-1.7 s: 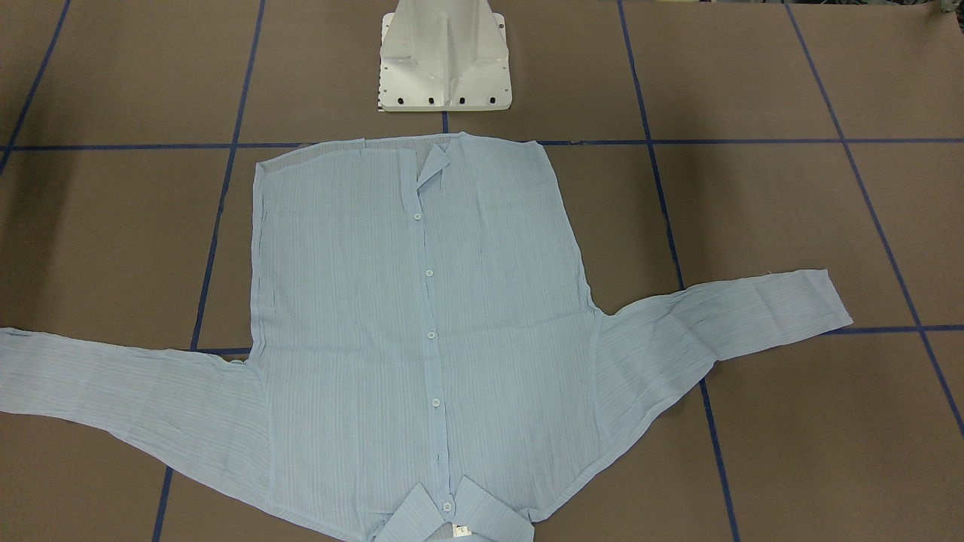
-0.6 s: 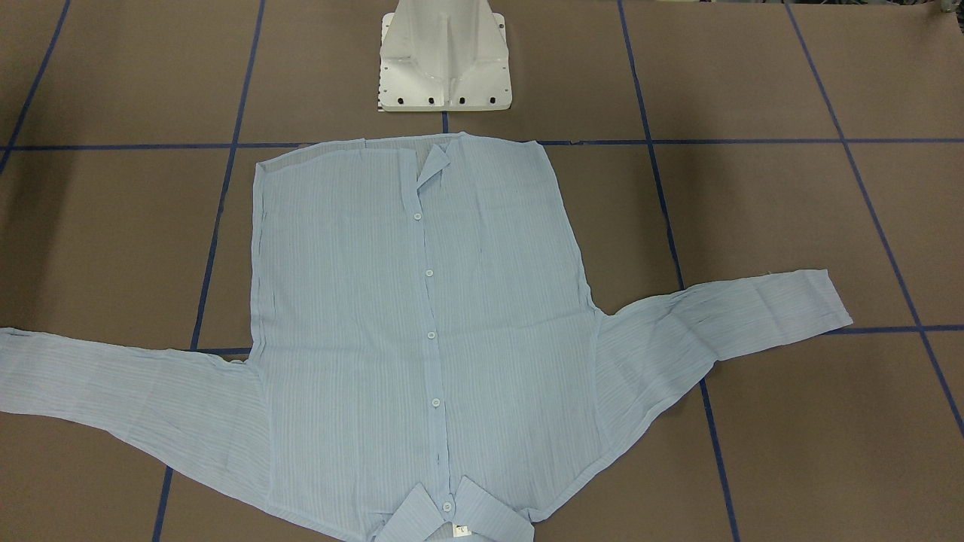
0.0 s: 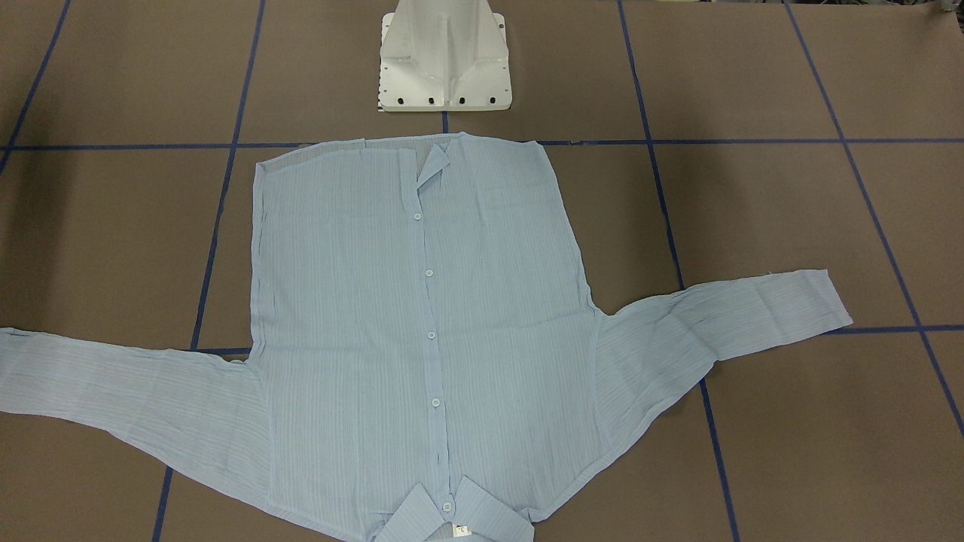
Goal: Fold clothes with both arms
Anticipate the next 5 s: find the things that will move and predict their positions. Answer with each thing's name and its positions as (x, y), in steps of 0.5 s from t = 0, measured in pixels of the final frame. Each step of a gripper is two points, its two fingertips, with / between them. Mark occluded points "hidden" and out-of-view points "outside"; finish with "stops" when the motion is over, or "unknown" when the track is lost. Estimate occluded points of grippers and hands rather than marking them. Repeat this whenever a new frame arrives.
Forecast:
robot's left gripper: outside outside outside outside outside/(948, 180) (934, 237)/(863, 204) (881, 250)/(815, 220) (873, 244)/(807, 213) stops
robot's right gripper: outside outside outside outside outside outside outside outside outside outside (4, 338)/outside

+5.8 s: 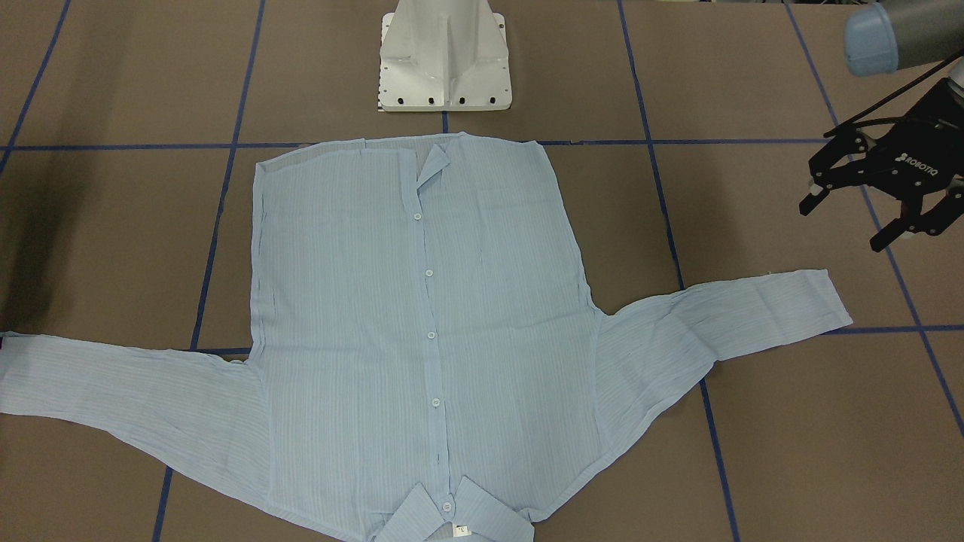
light blue button-up shirt: (419, 343) (420, 344) (425, 344) (439, 342) (452, 340) stops
robot's left gripper: (870, 247)/(803, 214) (869, 249)/(803, 215) (871, 249)/(805, 215) (882, 253)/(817, 225) (914, 269)/(852, 253) (918, 282)/(856, 270) (906, 287)/(846, 274) (895, 289)/(836, 276) (901, 289)/(843, 282) (855, 294)/(806, 294) (845, 283)/(804, 286)
robot's right gripper: outside outside (53, 355)/(52, 355) (260, 342)/(259, 342) (407, 323)/(406, 323) (501, 327)/(500, 327) (524, 329)/(522, 330) (565, 315)/(527, 336) (568, 295)/(512, 315) (472, 283)/(411, 296) (392, 268)/(329, 282)

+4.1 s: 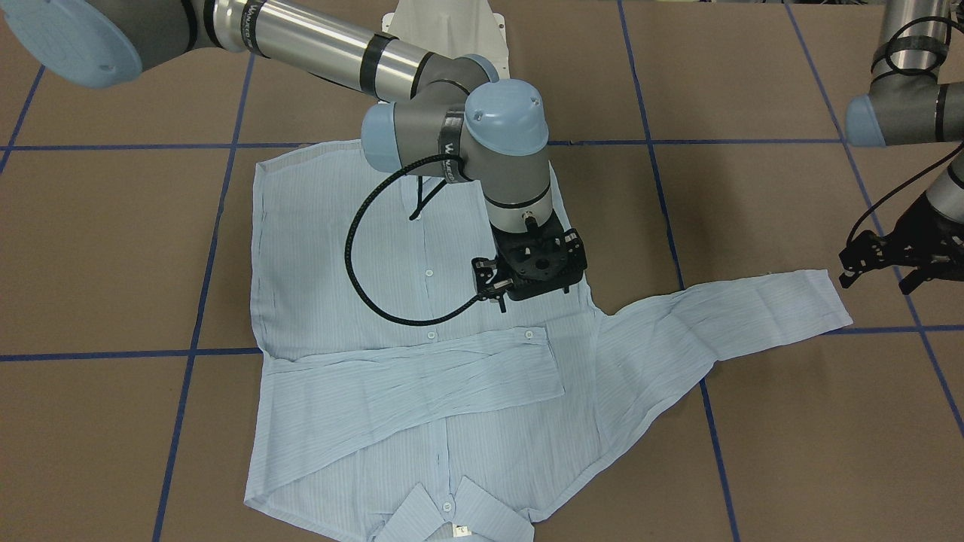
light blue button-up shirt: (456, 340) (456, 340) (456, 340) (456, 340) (456, 340) (456, 340) (455, 340) (448, 341) (440, 342) (431, 343) (429, 343)
robot's left gripper: (899, 291)/(843, 285) (850, 292)/(802, 294) (845, 282)/(805, 285) (840, 281)/(811, 284) (833, 281)/(812, 284) (819, 282)/(819, 283) (801, 270)/(800, 270) (737, 276)/(736, 277) (629, 299)/(627, 300) (519, 312)/(517, 312) (446, 321)/(445, 321)
robot's right gripper: (560, 292)/(503, 310) (452, 281)/(392, 295) (390, 268)/(326, 281) (385, 268)/(322, 281) (384, 268)/(320, 282) (382, 269)/(319, 282) (369, 269)/(306, 281) (306, 263)/(243, 275) (230, 241)/(166, 250) (193, 217)/(130, 223) (180, 210)/(116, 217)

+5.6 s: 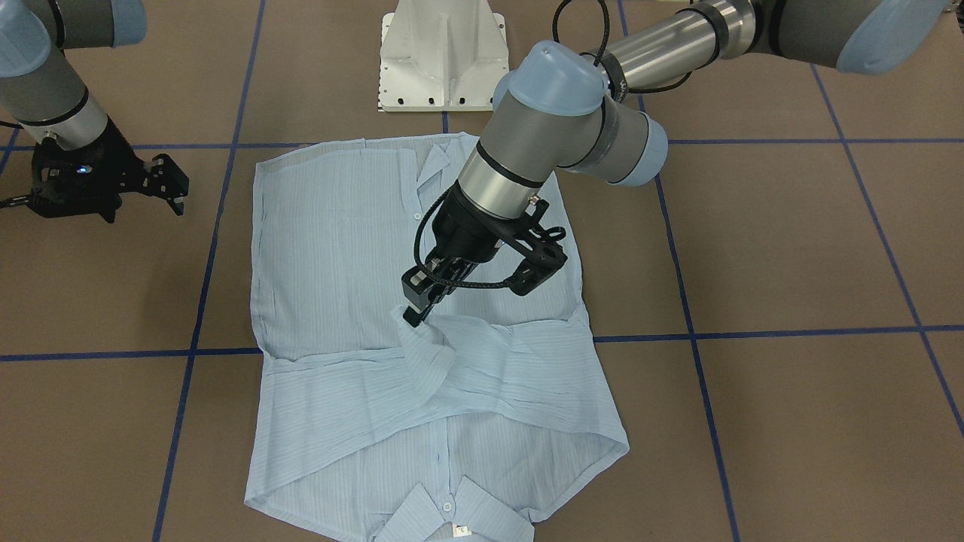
robot's left gripper: (413, 322)/(412, 323) (403, 317)/(402, 317) (370, 315)/(368, 315) (363, 301)/(333, 307) (404, 279)/(355, 283) (486, 221)/(437, 220) (502, 192)/(452, 188) stops
robot's right gripper: (179, 212)/(116, 218) (178, 216)/(115, 222) (179, 217)/(115, 223) (178, 218)/(115, 225) (191, 220)/(130, 227) (242, 199)/(188, 205) (274, 173)/(224, 175) (279, 173)/(240, 175) (276, 177)/(242, 178) (269, 178)/(251, 179) (262, 177)/(262, 177)

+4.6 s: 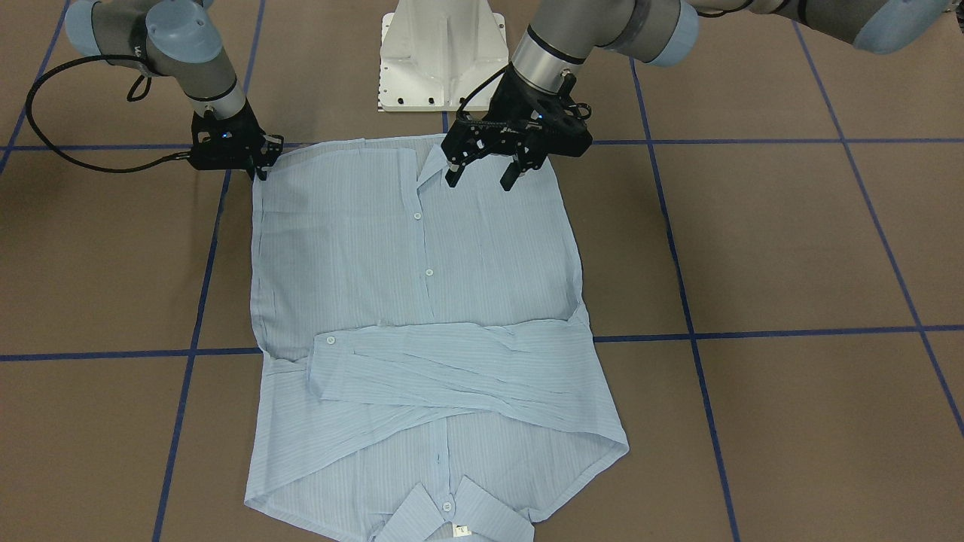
robot's left gripper: (501, 189)/(451, 185) (509, 191)/(460, 188) (528, 156)/(481, 160) (558, 142)/(515, 150) (563, 141)/(523, 150) (557, 143)/(519, 152) (549, 143)/(518, 150) (543, 147)/(522, 152) (545, 150)/(525, 155) (546, 152)/(528, 157) (536, 153)/(535, 153)

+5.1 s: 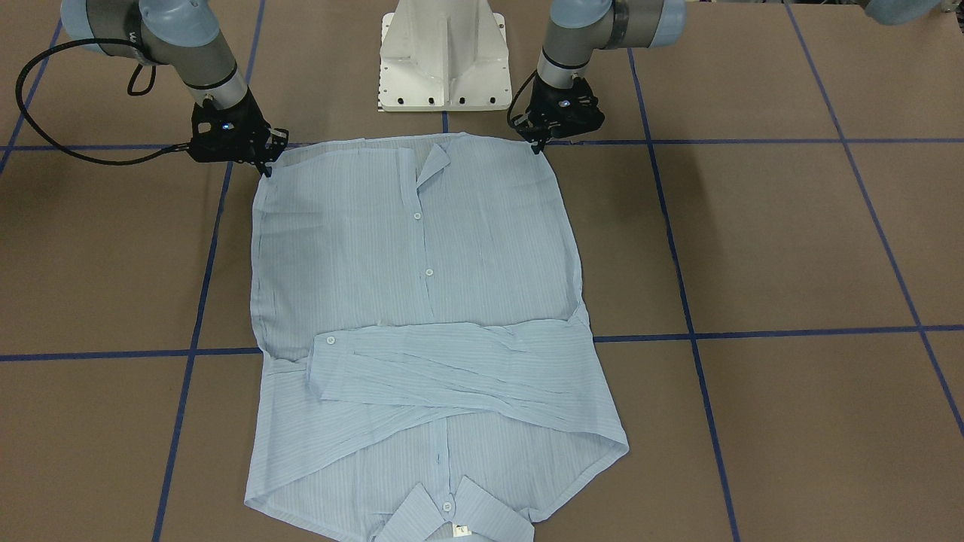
light blue button-up shirt: (426, 342) (426, 341) (427, 345) (429, 352) (430, 359) (431, 373) (432, 393) (432, 409) stops
robot's left gripper: (535, 152)/(535, 152) (532, 145)/(531, 145) (538, 154)/(538, 154) (546, 158)/(546, 158) (554, 162)/(554, 162) (563, 191)/(563, 191) (587, 276)/(587, 276) (619, 343)/(619, 343) (619, 376)/(619, 376) (610, 391)/(610, 391) (629, 388)/(602, 398)
robot's right gripper: (268, 175)/(268, 175) (270, 181)/(270, 181) (260, 190)/(260, 190) (256, 197)/(256, 197) (247, 219)/(246, 219) (238, 270)/(238, 270) (239, 351)/(239, 351) (227, 406)/(226, 406) (214, 434)/(214, 434) (225, 447)/(225, 446) (245, 454)/(227, 449)

